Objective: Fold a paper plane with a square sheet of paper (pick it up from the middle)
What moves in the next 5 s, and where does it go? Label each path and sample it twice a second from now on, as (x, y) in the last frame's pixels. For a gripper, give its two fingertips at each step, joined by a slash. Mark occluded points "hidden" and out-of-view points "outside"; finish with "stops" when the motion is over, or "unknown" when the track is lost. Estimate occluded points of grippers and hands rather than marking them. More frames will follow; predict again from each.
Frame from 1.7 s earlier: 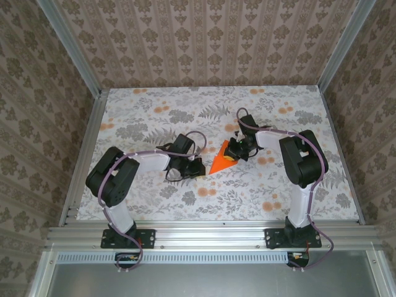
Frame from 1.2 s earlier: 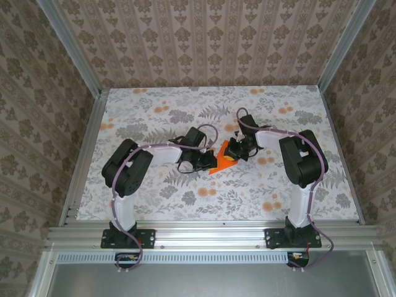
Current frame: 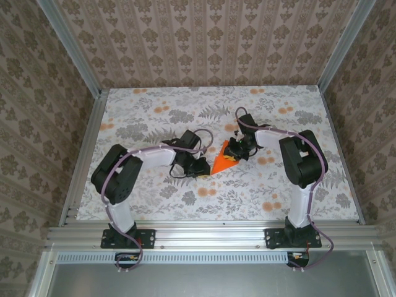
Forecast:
orange folded paper: (225, 158) (227, 157) (228, 157) (228, 157) (228, 155) (230, 144) (231, 146) (226, 152) (218, 157) stops
robot's left gripper: (206, 175)/(209, 175) (199, 159)/(207, 157) (206, 160)/(215, 158) (211, 162)/(219, 160) (213, 162)/(217, 161) (192, 145)/(201, 142) (146, 147)/(160, 139) (136, 148)/(151, 138) (140, 155)/(154, 144) (150, 161)/(164, 150) (158, 162)/(173, 152)
robot's right gripper: (226, 157)/(228, 158) (229, 147)/(237, 152) (231, 152)/(237, 157) (228, 150)/(233, 155) (222, 153)/(225, 156) (227, 144)/(227, 144) (229, 151)/(229, 151) (221, 161)/(224, 159) (199, 166)/(207, 163) (226, 164)/(231, 162) (226, 165)/(230, 164)

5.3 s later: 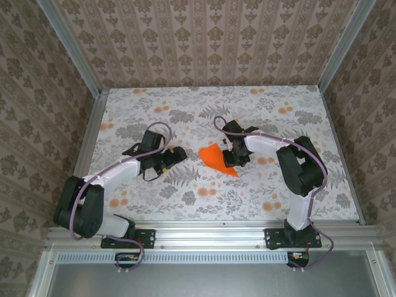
robot's left gripper: (170, 166)/(184, 157) (196, 170)/(205, 165) (203, 168)/(207, 166) (206, 161)/(206, 161) (209, 161)/(209, 161) (210, 159)/(210, 159) (210, 161)/(214, 161) (210, 168)/(212, 168) (210, 168)/(210, 168) stops
robot's right gripper: (228, 166)/(231, 165) (220, 169)/(222, 170) (217, 169)/(219, 171) (217, 164)/(221, 166) (218, 160)/(220, 160) (218, 162)/(219, 162) (219, 163)/(220, 163) (218, 162)/(220, 163) (218, 161)/(220, 163) (223, 150)/(228, 156) (214, 146)/(221, 152)

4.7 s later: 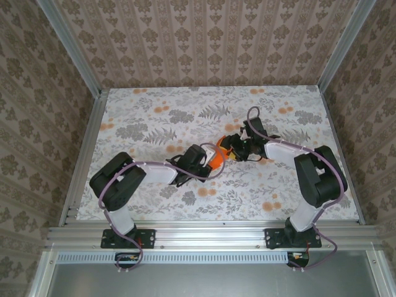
robot's left gripper: (208, 168)/(208, 168) (208, 167)/(208, 167) (207, 167)/(209, 169) (199, 165)/(209, 170) (204, 163)/(213, 169) (205, 160)/(212, 165) (202, 159)/(211, 165) (197, 160)/(207, 163) (208, 164)/(213, 165) (212, 166)/(214, 166) (213, 166)/(216, 167)
robot's right gripper: (220, 147)/(227, 154) (213, 149)/(218, 154) (219, 156)/(219, 156) (221, 156)/(221, 156) (220, 156)/(220, 156) (220, 156)/(220, 156) (220, 156)/(220, 156) (221, 160)/(221, 160) (222, 161)/(223, 162) stops

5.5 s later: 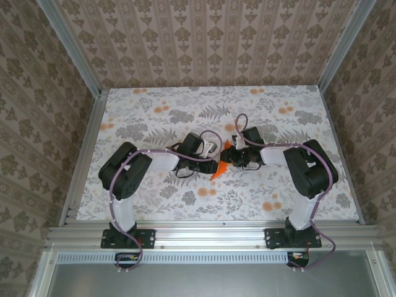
robot's right gripper: (220, 159)/(224, 161) (222, 160)/(225, 161) (223, 159)/(227, 161) (224, 158)/(228, 161) (224, 158)/(228, 160) (227, 159)/(228, 160) (229, 160)/(230, 160) (229, 161)/(230, 161) stops

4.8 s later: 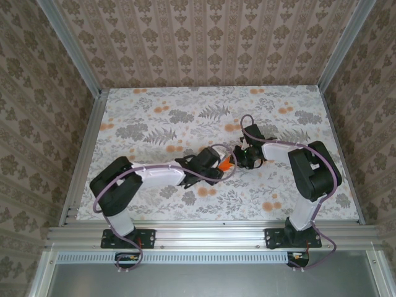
robot's left gripper: (211, 168)/(218, 173) (213, 165)/(218, 166) (218, 165)/(221, 165) (218, 166)/(220, 167) stops

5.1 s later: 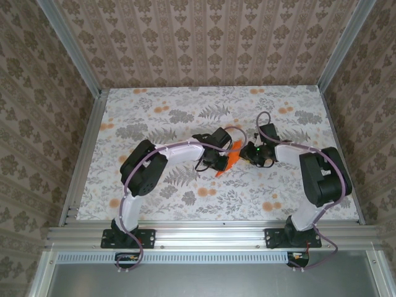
robot's right gripper: (240, 156)/(242, 158) (235, 160)/(236, 160) (231, 159)/(232, 159) (230, 158)/(230, 159) stops

